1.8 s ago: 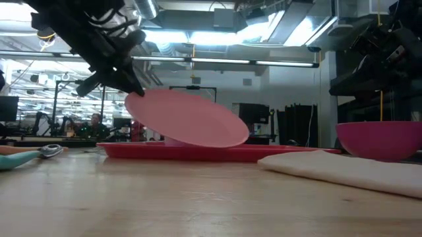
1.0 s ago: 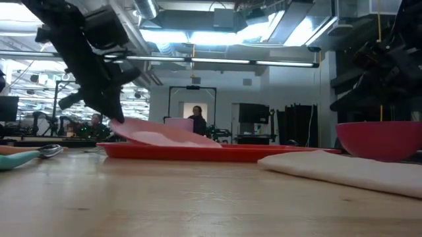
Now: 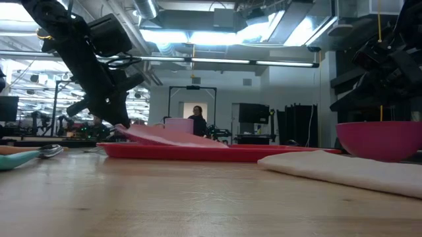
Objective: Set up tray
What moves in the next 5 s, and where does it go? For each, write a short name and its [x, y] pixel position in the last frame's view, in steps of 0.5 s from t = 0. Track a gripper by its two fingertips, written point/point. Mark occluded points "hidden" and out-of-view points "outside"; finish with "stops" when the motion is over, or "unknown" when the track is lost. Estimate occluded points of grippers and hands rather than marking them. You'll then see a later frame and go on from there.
light pink plate: [171, 138] [181, 145] stops
robot's left gripper: [125, 129]/[128, 128] [125, 130]/[130, 128] [152, 107]/[154, 107] [178, 68]/[178, 67] [179, 65]/[179, 65] [180, 60]/[180, 60] [183, 50]/[183, 49] stops
robot's right gripper: [332, 107]/[332, 107] [323, 79]/[322, 79] [323, 80]/[322, 81] [319, 50]/[319, 51] [348, 62]/[348, 63] [378, 70]/[378, 70] [382, 80]/[383, 80] [379, 94]/[382, 95] [372, 100]/[379, 101] [376, 120]/[387, 121] [382, 128]/[393, 129]

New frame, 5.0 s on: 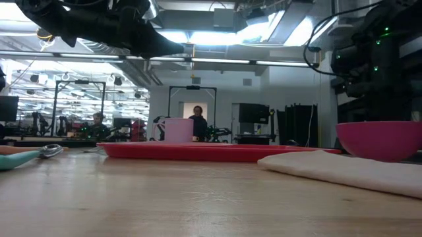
magenta bowl: [383, 140] [383, 140] [375, 140] [355, 133] [340, 108] [329, 96] [325, 102] [317, 97] [306, 88] [295, 91] [286, 87]
robot's left gripper: [183, 50]/[183, 50] [183, 50]/[183, 50] [183, 50]/[183, 50] [183, 50]/[183, 50] [183, 50]/[183, 49] [207, 51]/[207, 53] [244, 37]/[243, 41] [272, 51]/[270, 56] [281, 53]/[277, 59] [271, 65]/[267, 71] [260, 76]/[255, 80]
robot's right gripper: [382, 128]/[393, 129] [385, 130]/[396, 131] [390, 133]/[396, 134] [375, 122]/[375, 122] [357, 99]/[358, 99] [348, 87]/[349, 87] [343, 94]/[343, 94] [332, 91]/[332, 91] [323, 81]/[323, 81] [308, 78]/[308, 78] [298, 72]/[299, 72]

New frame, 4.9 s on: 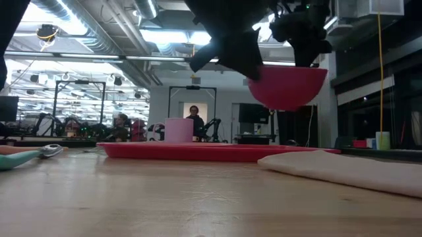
magenta bowl: [287, 87] [282, 86] [277, 86] [265, 86] [223, 88] [191, 98] [179, 110] [177, 118] [174, 126] stops
robot's left gripper: [261, 74]/[257, 79] [260, 78]/[259, 78] [257, 80]/[257, 80] [244, 84]/[243, 84] [201, 74]/[201, 74] [175, 89]/[175, 89] [164, 114]/[164, 114] [164, 119]/[164, 119] [165, 119]/[165, 119] [170, 117]/[167, 117] [182, 99]/[178, 100]
robot's right gripper: [300, 73]/[300, 74] [295, 68]/[296, 68] [295, 62]/[297, 64] [282, 39]/[283, 41] [277, 34]/[277, 35] [274, 59]/[274, 59] [275, 61]/[275, 62] [276, 63]/[276, 63] stops

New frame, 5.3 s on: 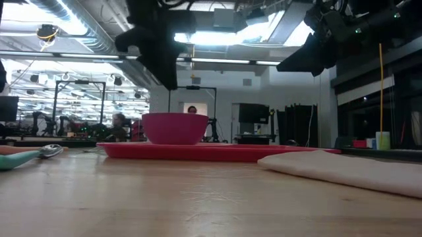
robot's left gripper: [174, 88]/[171, 89] [169, 63]/[169, 63] [186, 21]/[186, 20] outside outside outside outside outside outside stops
robot's right gripper: [277, 66]/[277, 67] [289, 62]/[288, 62] [343, 38]/[343, 38] [420, 40]/[420, 40] outside outside outside outside outside outside outside

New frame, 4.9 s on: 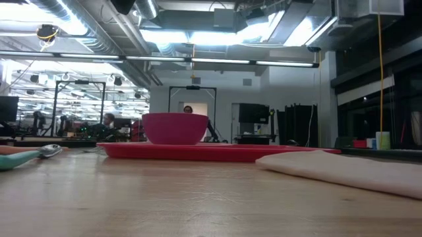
folded beige cloth napkin: [356, 172] [354, 173] [347, 176] [345, 177] [345, 177] [340, 177] [335, 176] [326, 150] [317, 116] [307, 82] [278, 72]

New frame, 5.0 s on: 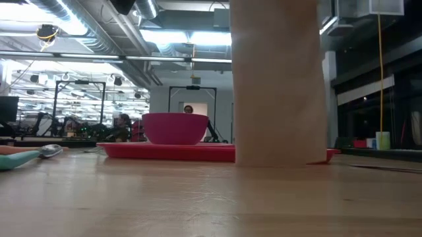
folded beige cloth napkin: [278, 72] [266, 56] [258, 47] [257, 53] [256, 58] [258, 69] [256, 89] [261, 108] [267, 127] [270, 131] [274, 134]
robot's left gripper: outside outside outside [140, 6]/[140, 6] [135, 19]/[135, 19] [137, 24]/[137, 24] stops
robot's right gripper: outside outside outside [270, 4]/[270, 4] [266, 11]/[266, 11] [266, 22]/[266, 22] [264, 50]/[264, 50] [266, 66]/[266, 66] [280, 103]/[280, 102] [282, 107]/[281, 107] [291, 117]/[290, 117]

